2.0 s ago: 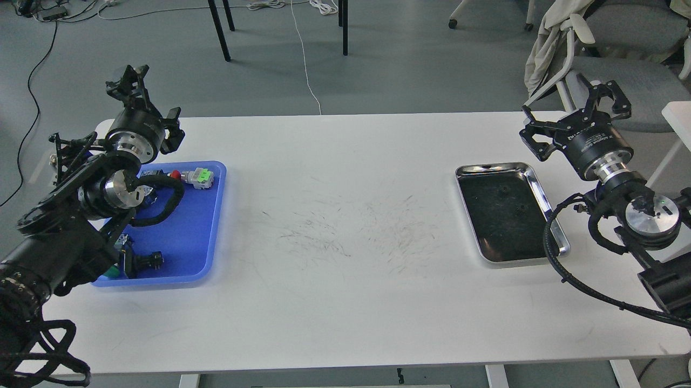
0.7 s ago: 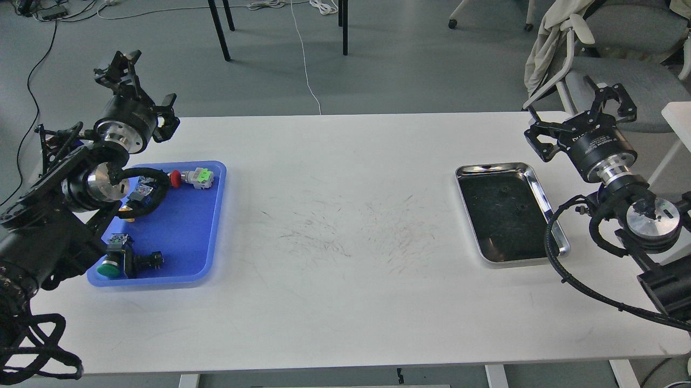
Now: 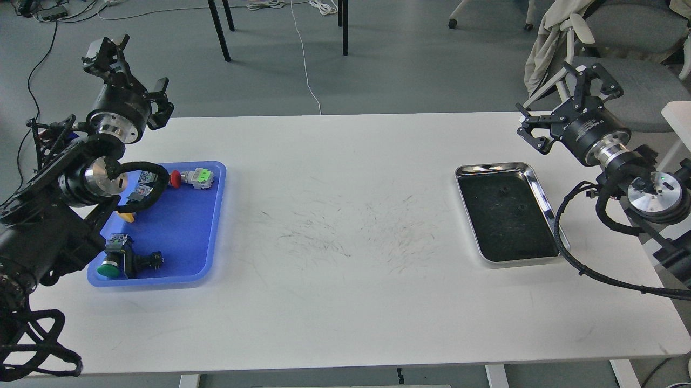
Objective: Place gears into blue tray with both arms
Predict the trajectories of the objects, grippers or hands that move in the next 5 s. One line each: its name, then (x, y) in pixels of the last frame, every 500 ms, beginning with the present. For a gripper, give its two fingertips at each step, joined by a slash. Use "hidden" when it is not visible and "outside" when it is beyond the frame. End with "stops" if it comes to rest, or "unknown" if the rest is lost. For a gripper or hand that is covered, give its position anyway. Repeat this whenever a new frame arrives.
small black gear: (505, 191) (505, 191) (505, 191) (505, 191) (505, 191) (505, 191) (505, 192) (481, 152) (439, 80) (377, 117) (325, 183)
robot's left gripper: (124, 38)/(164, 76) (123, 30)/(165, 69) (124, 35)/(165, 73) (126, 35)/(166, 73) (120, 34)/(161, 72) (119, 33)/(160, 71) (118, 35)/(159, 73) (118, 35)/(159, 73) (118, 32)/(159, 71) (107, 29)/(148, 68) (106, 30)/(148, 69)
robot's right gripper: (570, 65)/(527, 104) (506, 71)/(514, 116) (533, 171)/(580, 172) (510, 183)/(551, 182) (494, 189)/(531, 189) (493, 192)/(520, 192) (503, 194)/(518, 193) (508, 193)/(509, 193) (454, 82)/(456, 82) (316, 125)/(318, 126) (315, 183)/(317, 183)

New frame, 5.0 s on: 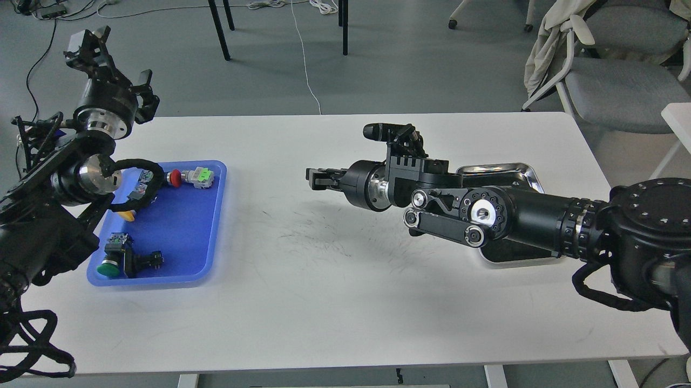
small black gear: (325, 181) (331, 217) (335, 241) (335, 241) (335, 241) (335, 241) (335, 241) (335, 241) (335, 241) (280, 160) (208, 167)
robot's left gripper: (106, 30)/(148, 69) (112, 30)/(153, 68) (112, 31)/(153, 69) (107, 25)/(148, 65) outside/(245, 35) (383, 169)/(352, 159) (351, 237)/(327, 209) (346, 247)/(331, 229) (340, 244)/(338, 242) (300, 148)/(297, 145) (193, 174)/(190, 174)
robot's right gripper: (315, 178)/(317, 178) (322, 232)/(332, 230) (313, 229)/(349, 224) (313, 87)/(340, 116) outside/(502, 47) (654, 71)/(598, 101) (623, 84)/(572, 113) (627, 89)/(575, 118) (624, 93)/(574, 122) (615, 85)/(564, 115) (605, 89)/(556, 121)

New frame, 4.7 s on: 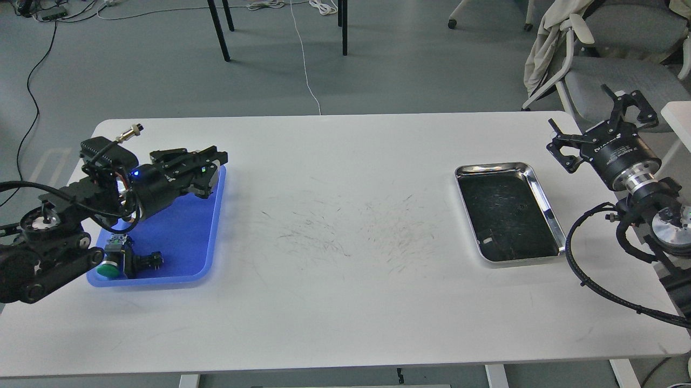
small black gear: (218, 157) (198, 176) (177, 196) (166, 206) stops
robot's left gripper: (235, 148)/(232, 146) (183, 187)/(180, 187) (176, 199)/(169, 198) (181, 197)/(149, 193) (175, 124)/(140, 123) (157, 26)/(146, 59) (183, 31)/(206, 71) (182, 52)/(210, 91) (189, 55)/(215, 94) stops
robot's right gripper: (611, 89)/(561, 120) (605, 91)/(556, 123) (603, 91)/(553, 122) (602, 91)/(553, 123) (602, 88)/(553, 120) (603, 64)/(553, 99) (529, 39)/(513, 92) (534, 126)/(567, 150) (534, 185)/(576, 189) (507, 197)/(545, 200) (514, 204)/(546, 207)

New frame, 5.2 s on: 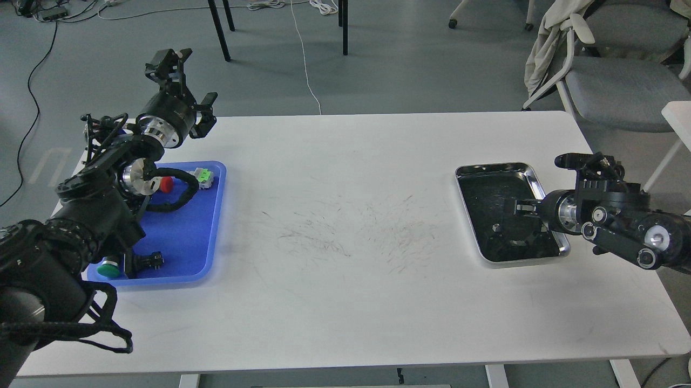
small black gear: (520, 208) (518, 207) (516, 206) (442, 189) (352, 173) (334, 186) (327, 226) (323, 240) stops
robot's left gripper: (188, 52)/(214, 91) (188, 51)/(215, 90) (189, 51)/(215, 90) (185, 48)/(212, 87) (186, 47)/(212, 87) (188, 45)/(215, 85) (195, 46)/(221, 86) (195, 46)/(221, 86) (194, 47)/(217, 87) (238, 11)/(248, 57) (375, 45)/(351, 76)
robot's right gripper: (510, 207)/(542, 211) (509, 208)/(528, 210) (514, 206)/(515, 206) (487, 123)/(487, 123) (333, 130)/(334, 130) (338, 181)/(339, 182) (324, 235)/(325, 235) (311, 233)/(340, 237) (323, 142)/(351, 162) (479, 25)/(457, 72) (618, 52)/(572, 89)

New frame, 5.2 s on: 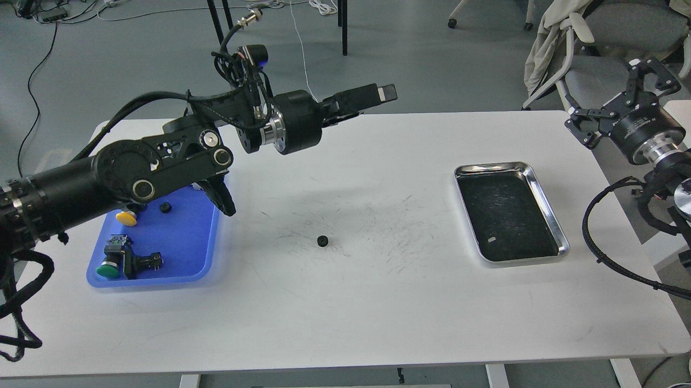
small black gear: (323, 240) hidden (323, 240) (323, 240) (305, 226) (252, 180) (180, 185) (172, 225) (170, 233) stops
robot's left gripper: (395, 103)/(365, 115) (364, 222)/(338, 192) (341, 239)/(317, 211) (335, 243)/(319, 225) (326, 240)/(323, 238) (282, 179)/(279, 176) (176, 197)/(173, 196) (179, 223)/(175, 221) (187, 230)/(151, 218) (185, 140)/(148, 138) outside/(160, 44)
robot's right gripper: (625, 61)/(577, 97) (637, 80)/(586, 112) (638, 94)/(588, 124) (639, 97)/(590, 126) (639, 97)/(590, 127) (640, 95)/(590, 125) (641, 94)/(591, 124) (639, 94)/(589, 124) (636, 95)/(586, 125) (633, 89)/(582, 120) (628, 70)/(575, 103)

